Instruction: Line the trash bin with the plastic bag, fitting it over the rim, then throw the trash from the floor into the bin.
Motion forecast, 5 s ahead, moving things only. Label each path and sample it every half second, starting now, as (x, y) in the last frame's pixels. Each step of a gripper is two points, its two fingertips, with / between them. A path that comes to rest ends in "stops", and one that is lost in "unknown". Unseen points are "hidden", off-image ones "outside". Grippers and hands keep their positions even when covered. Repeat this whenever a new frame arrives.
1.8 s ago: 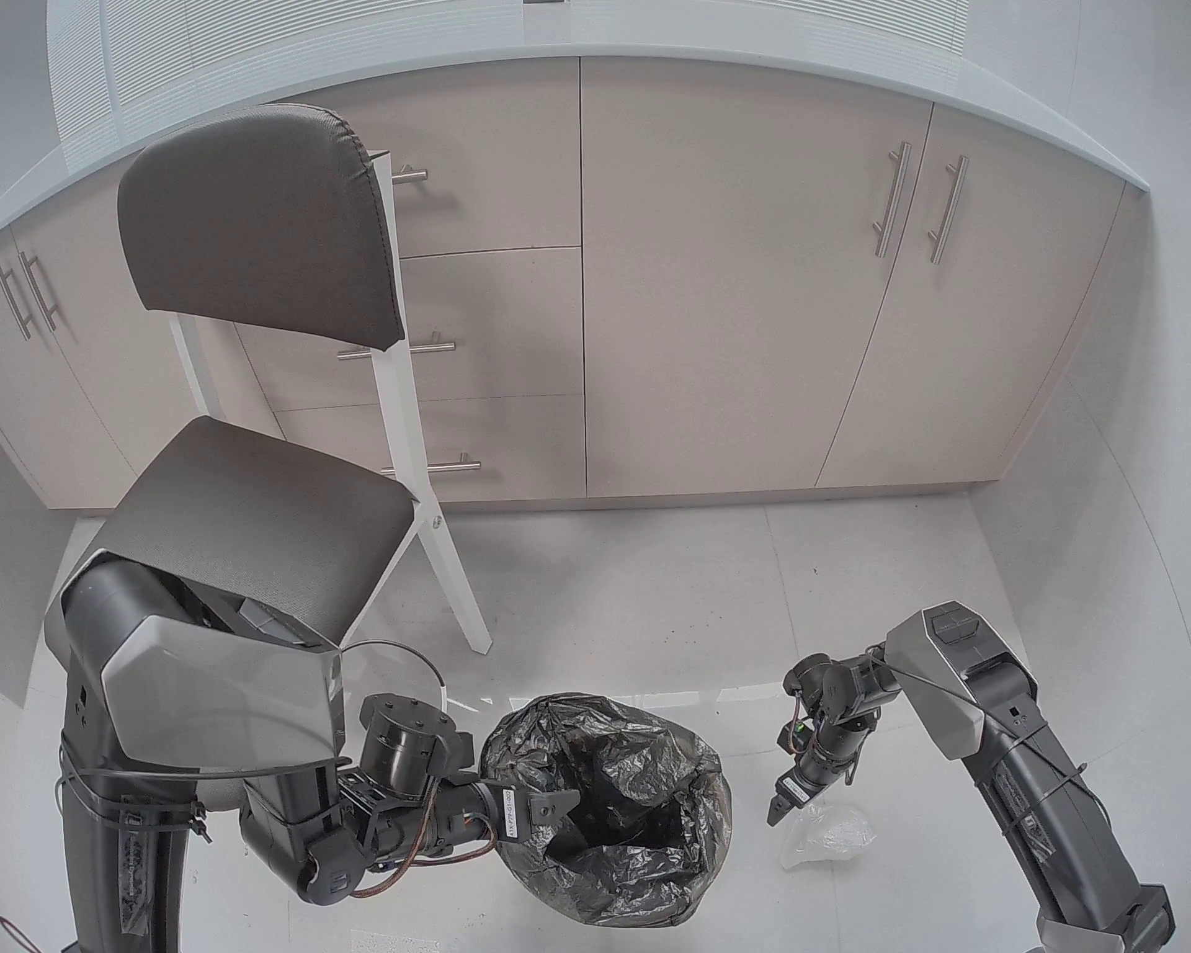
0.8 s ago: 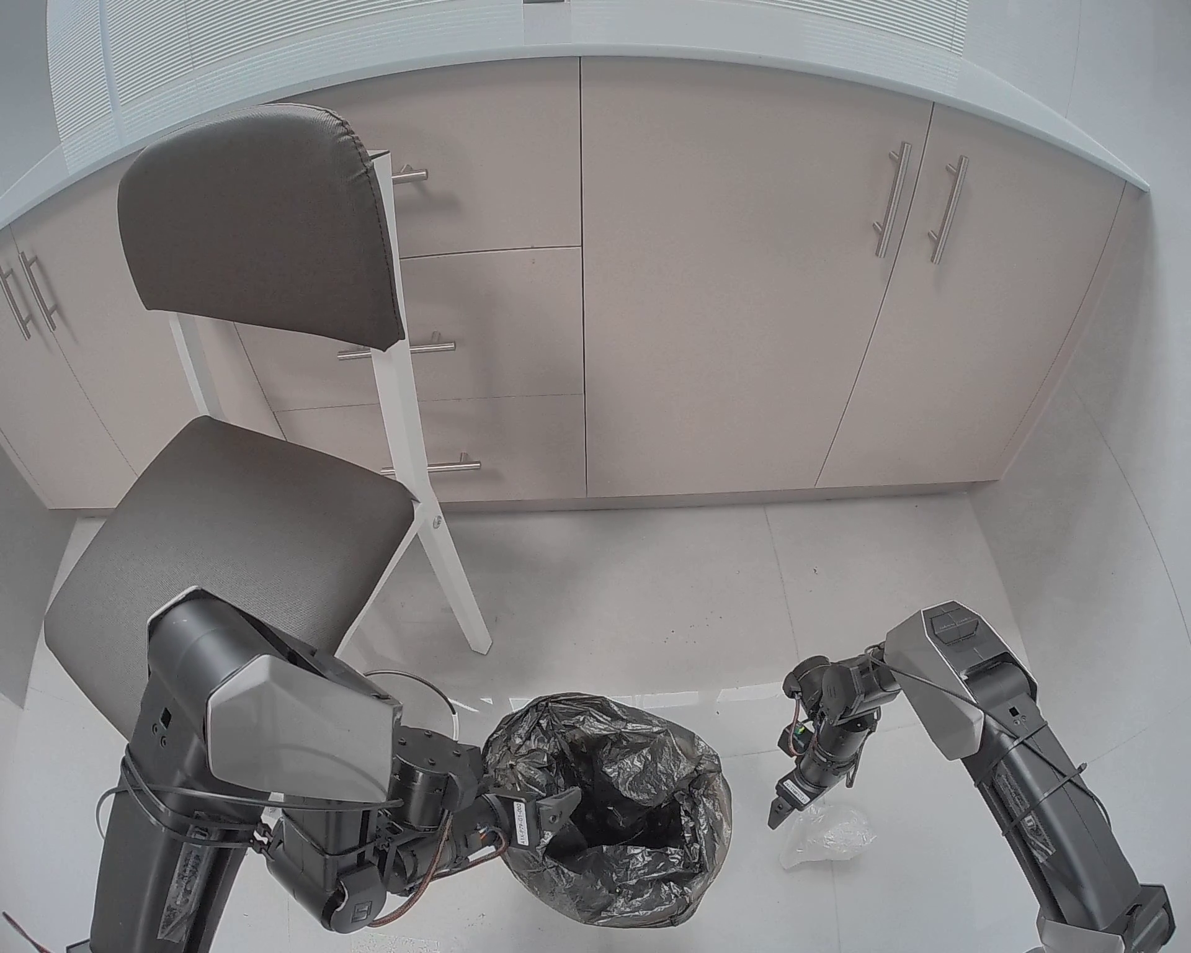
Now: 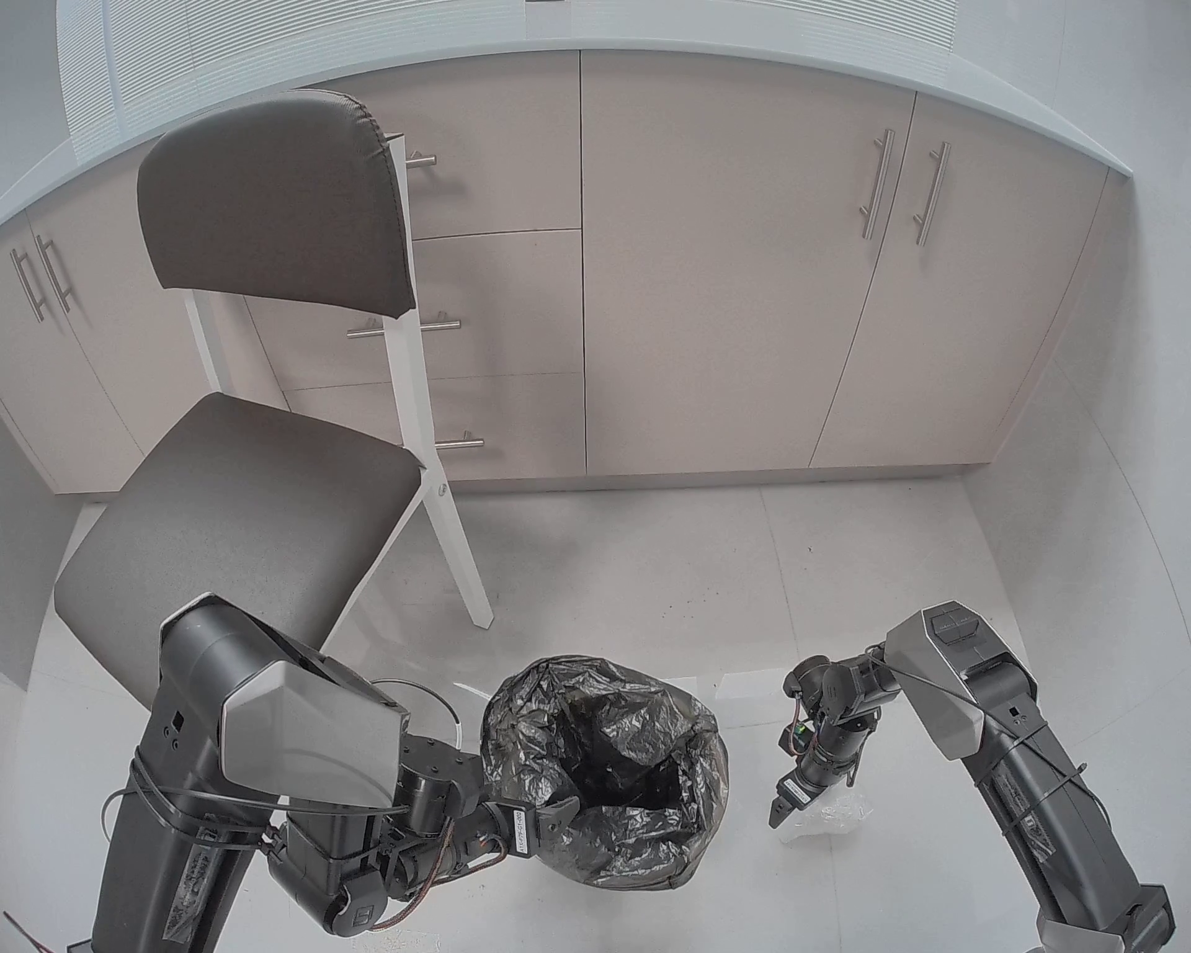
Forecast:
crumpled clear plastic wrapper: (828, 815) (832, 793) (833, 794) (835, 796) (837, 796) (842, 796) (843, 799) (841, 798) (829, 793) (821, 789) (817, 795)
robot's right gripper: (776, 822)/(823, 786) (790, 784)/(837, 744) (818, 783)/(864, 740) (823, 821)/(868, 780) (826, 816)/(871, 775) (832, 783)/(881, 743) (840, 811)/(886, 768) (831, 820)/(876, 779) (806, 798)/(856, 763) (782, 756)/(836, 729) (799, 809)/(850, 775)

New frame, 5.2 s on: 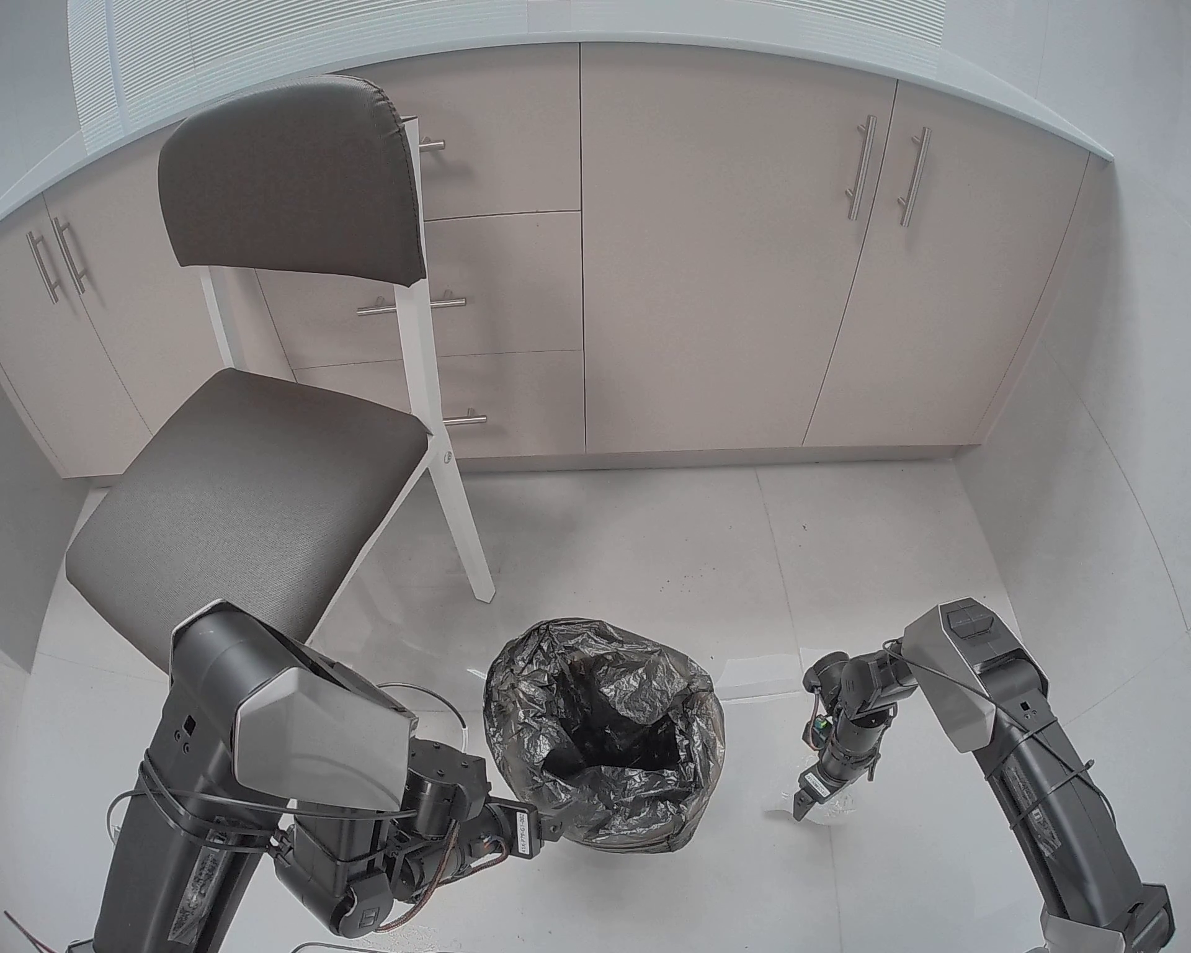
robot's right gripper: (802, 814)/(851, 778) (829, 828)/(870, 781) (823, 799)/(857, 747) (821, 823)/(849, 772) (826, 823)/(852, 772) (806, 803)/(834, 752) (810, 825)/(837, 776) (815, 809)/(843, 757) (815, 798)/(843, 745) (828, 793)/(839, 772) (832, 783)/(835, 778)

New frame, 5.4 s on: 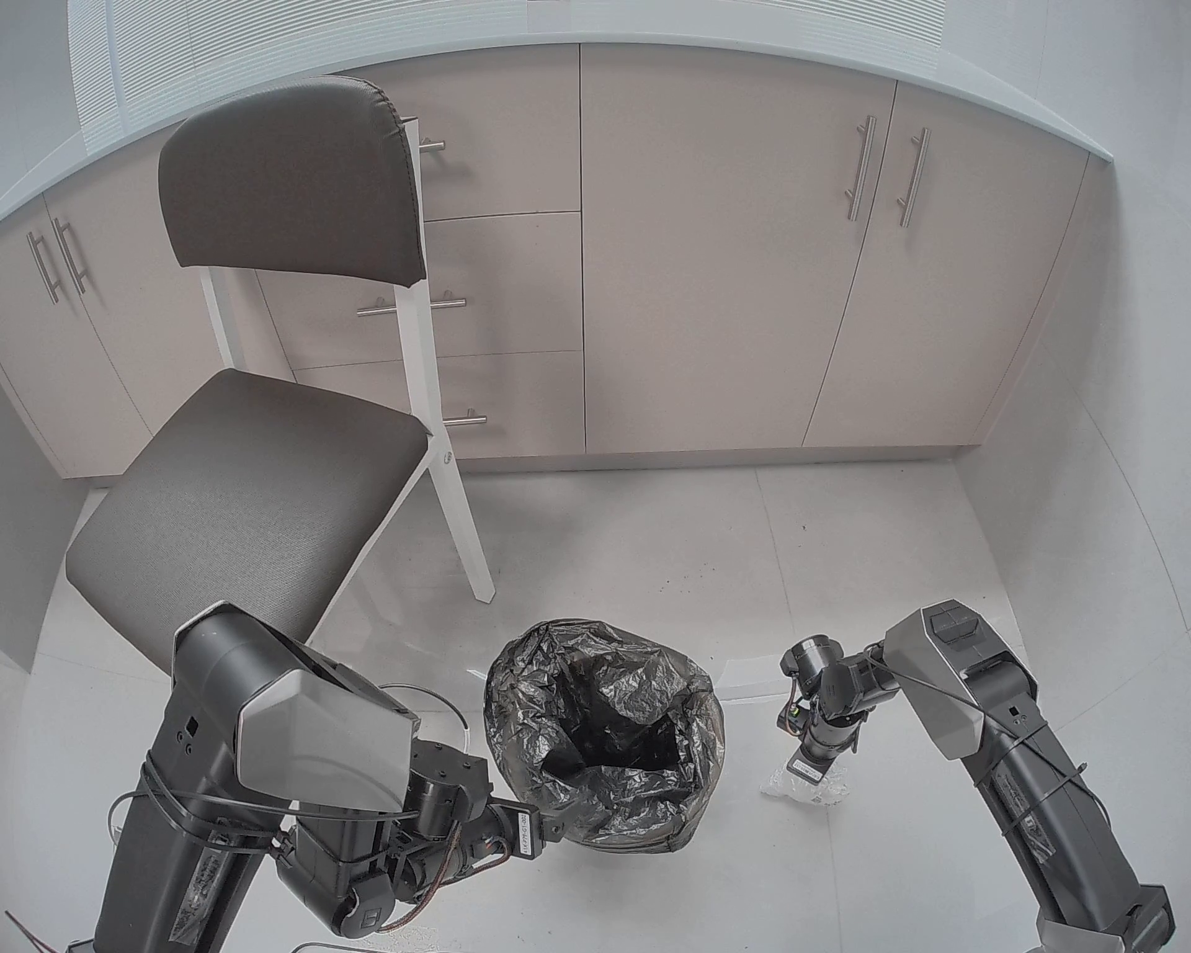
crumpled clear plastic wrapper: (808, 787) (808, 787) (810, 788) (811, 790) (810, 796) (807, 780) (800, 727) (791, 673) (770, 627) (720, 636) (654, 717)
robot's right gripper: (809, 763)/(813, 758) (811, 766)/(815, 760) (814, 768)/(818, 763) (820, 767)/(824, 761) (824, 787)/(827, 782) (826, 766)/(828, 762) (820, 712)/(823, 708) (812, 652)/(814, 649) (795, 595)/(796, 592) (730, 580)/(731, 578) (637, 637)/(638, 634)

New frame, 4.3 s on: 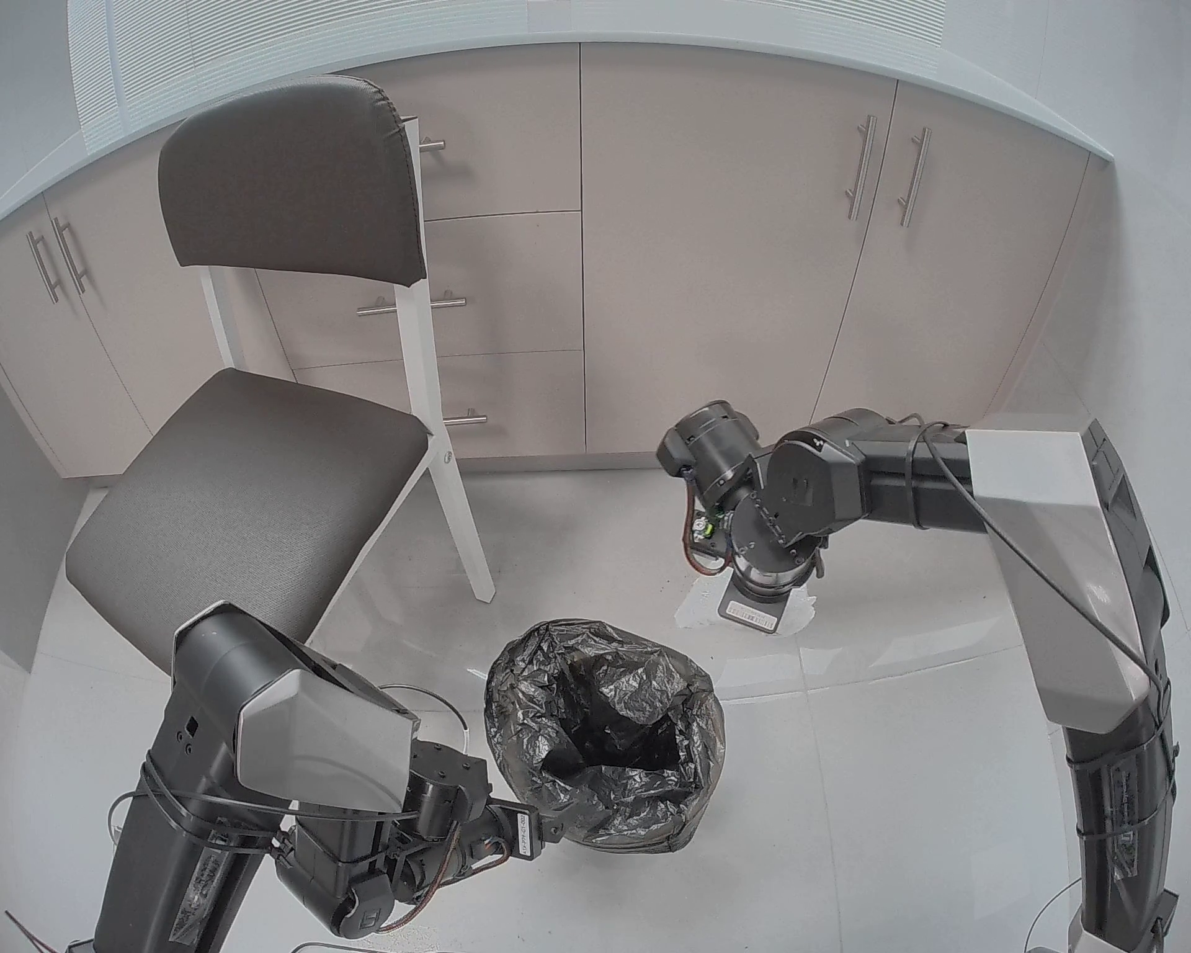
crumpled clear plastic wrapper: (746, 603) (680, 684) (614, 765) (601, 782) stops
robot's left gripper: (491, 790)/(574, 805) (491, 789)/(574, 804) (491, 789)/(574, 804) (492, 789)/(574, 804) (491, 789)/(574, 804) (489, 794)/(572, 810) (483, 802)/(567, 819) (458, 736)/(552, 760) (310, 548)/(431, 594) (111, 530)/(218, 595) outside/(30, 693)
robot's right gripper: (766, 575)/(767, 573) (667, 611)/(668, 608) (618, 662)/(618, 659) (612, 675)/(613, 671) (630, 700)/(651, 594) (723, 593)/(761, 490) (961, 412)/(1007, 317) outside outside stops

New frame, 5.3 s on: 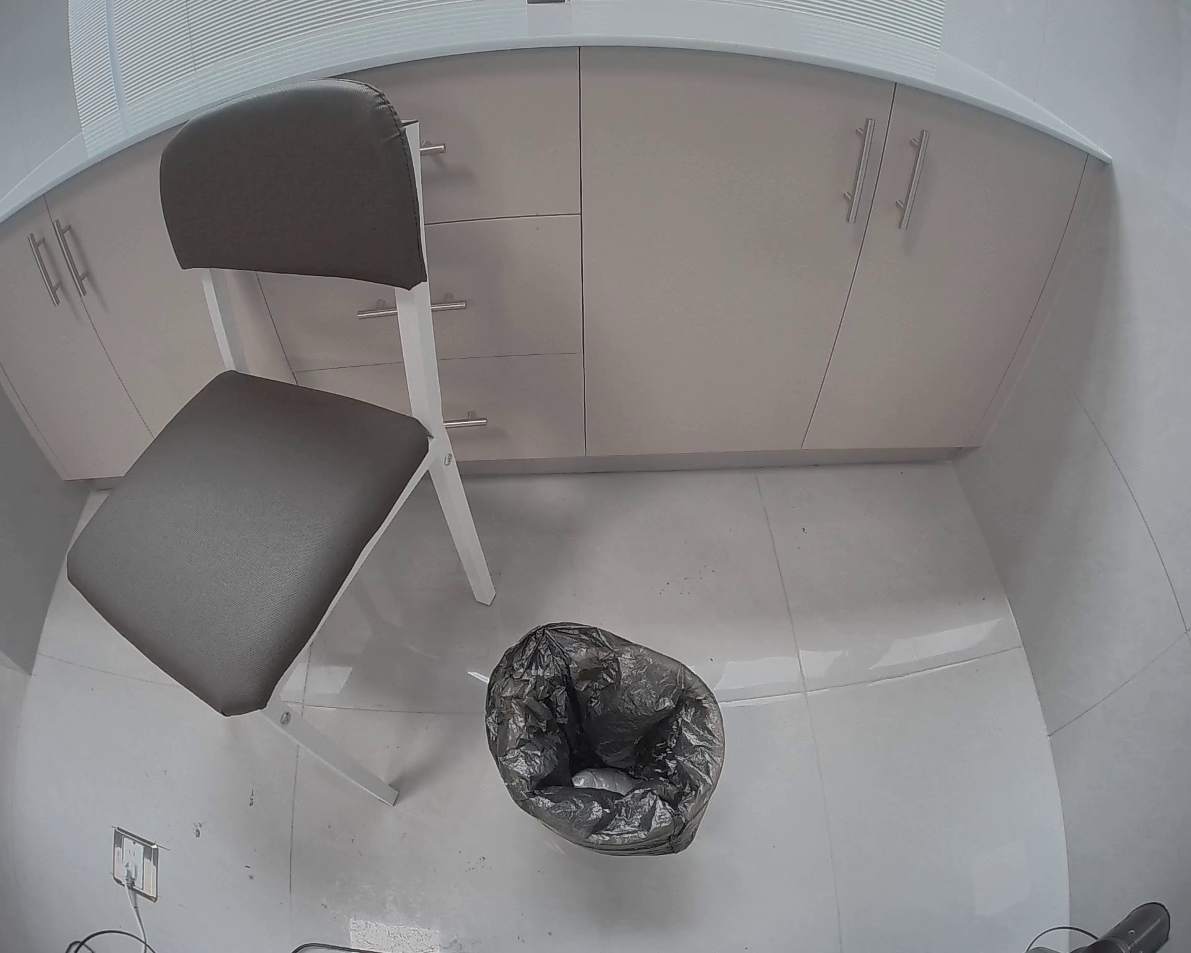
robot's left gripper: outside outside/(20, 811) (8, 764)/(86, 800) (63, 800)/(151, 852) stops
robot's right gripper: outside outside outside outside outside outside outside outside (1163, 762)/outside (1116, 805)/(1185, 755) (1129, 791)/(1190, 758)

